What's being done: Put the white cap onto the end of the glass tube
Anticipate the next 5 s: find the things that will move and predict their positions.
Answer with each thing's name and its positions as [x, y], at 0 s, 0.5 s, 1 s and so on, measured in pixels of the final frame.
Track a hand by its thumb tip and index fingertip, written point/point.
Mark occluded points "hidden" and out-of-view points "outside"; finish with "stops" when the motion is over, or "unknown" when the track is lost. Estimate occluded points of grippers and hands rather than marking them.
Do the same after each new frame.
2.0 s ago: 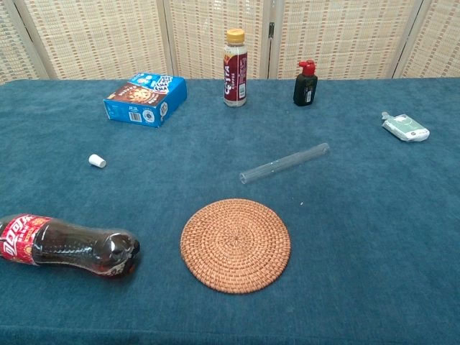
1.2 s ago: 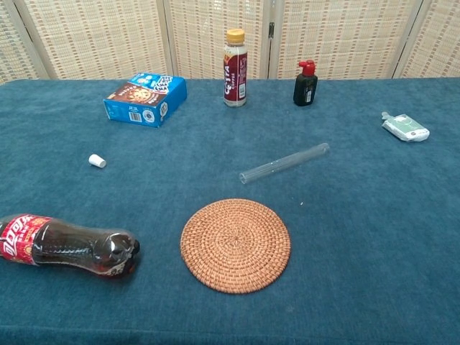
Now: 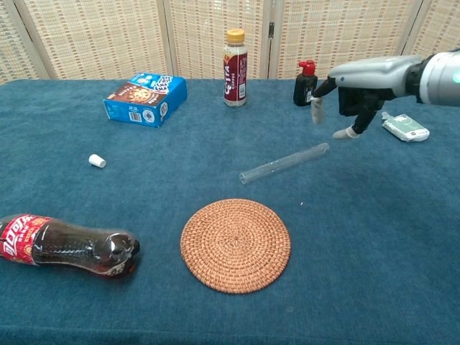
clear glass tube: [285, 163] [285, 163] [285, 163] [285, 164] [284, 164] [283, 155] [312, 116] [408, 66] [435, 74] [443, 82] [449, 84]
left robot hand: outside outside outside outside outside outside outside [7, 96]/[24, 99] [51, 136]/[71, 144] [68, 145]/[85, 152] [78, 151]/[95, 156]
right robot hand: [334, 136]/[318, 122] [303, 162]/[291, 151] [292, 166]/[281, 156] [290, 165]/[283, 159] [288, 166]/[282, 160] [288, 158]/[282, 152] [317, 120]/[309, 112] [411, 72]/[399, 64] [448, 80]/[437, 71] [455, 87]/[444, 78] [459, 89]/[451, 80]

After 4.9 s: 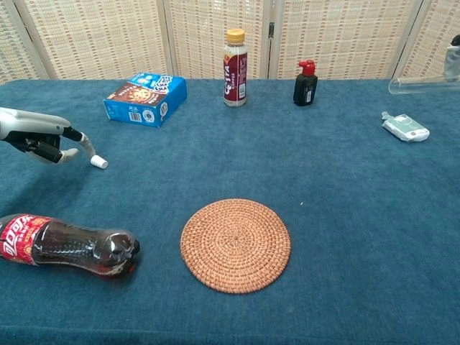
clear glass tube: [448, 84] [453, 83] [457, 81] [459, 80] [459, 82] [459, 84] [459, 86] [459, 87] [459, 87] [446, 84] [370, 82]
white cap: [99, 162] [109, 164] [109, 164] [109, 164] [109, 164] [109, 164] [109, 164] [110, 164] [110, 163] [108, 134] [118, 60]
left robot hand: [77, 151]/[93, 156] [87, 149]/[106, 157] [86, 138]/[108, 137] [73, 133]/[106, 101] [89, 151]/[110, 130] [101, 163]/[114, 149] [105, 164]/[115, 153] [108, 164]/[116, 156] [109, 162]/[116, 155] [106, 132]/[113, 125] [113, 56]/[120, 48]
right robot hand: [459, 89]/[450, 80] [459, 89]/[455, 80] [459, 87]/[459, 77] [459, 86]/[459, 76] [459, 88]/[459, 78] [459, 91]/[459, 81] [459, 93]/[459, 83] [459, 94]/[459, 84] [459, 94]/[459, 83] [451, 91]/[444, 81] [377, 92]/[369, 81]

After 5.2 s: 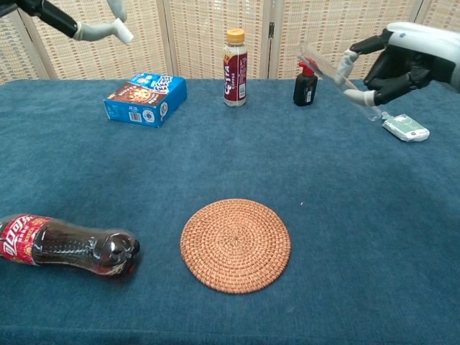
clear glass tube: [339, 81] [274, 78] [256, 78] [253, 77] [255, 78] [256, 80] [257, 82] [257, 85] [258, 87] [259, 86] [255, 87]
white cap: [122, 32] [161, 7] [197, 4] [212, 9] [219, 15] [224, 18] [225, 23] [224, 31] [219, 36] [213, 37] [213, 40]
left robot hand: [117, 28]/[123, 19] [154, 2]/[161, 1] [190, 0]/[196, 0] [206, 4]/[211, 0] [213, 11]/[217, 0] [217, 16]/[222, 3] [218, 22]/[223, 10] [217, 29]/[222, 18] [212, 35]/[218, 24] [206, 36]/[213, 23] [207, 39]/[214, 27]
right robot hand: [345, 93]/[339, 81] [281, 93]/[277, 83] [261, 93]/[258, 85] [258, 93]/[255, 85] [261, 93]/[258, 85] [261, 94]/[258, 85] [261, 95]/[258, 87] [260, 97]/[257, 88] [258, 96]/[256, 88] [256, 94]/[255, 87] [250, 93]/[248, 85]

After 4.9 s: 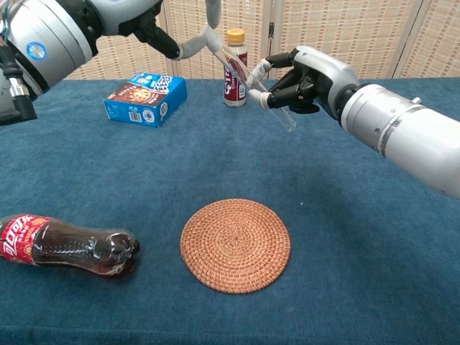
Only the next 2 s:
clear glass tube: [254, 87] [255, 88] [265, 92] [277, 115] [270, 143]
white cap: [212, 40] [216, 42] [243, 41] [231, 92] [221, 132]
left robot hand: [206, 39]/[213, 27] [211, 41]/[218, 29] [192, 45]/[193, 0] [131, 57]/[147, 0] [94, 62]/[114, 4]
right robot hand: [250, 93]/[248, 86] [247, 92]/[246, 84] [261, 99]/[259, 93] [274, 120]/[271, 115] [264, 149]/[262, 143]

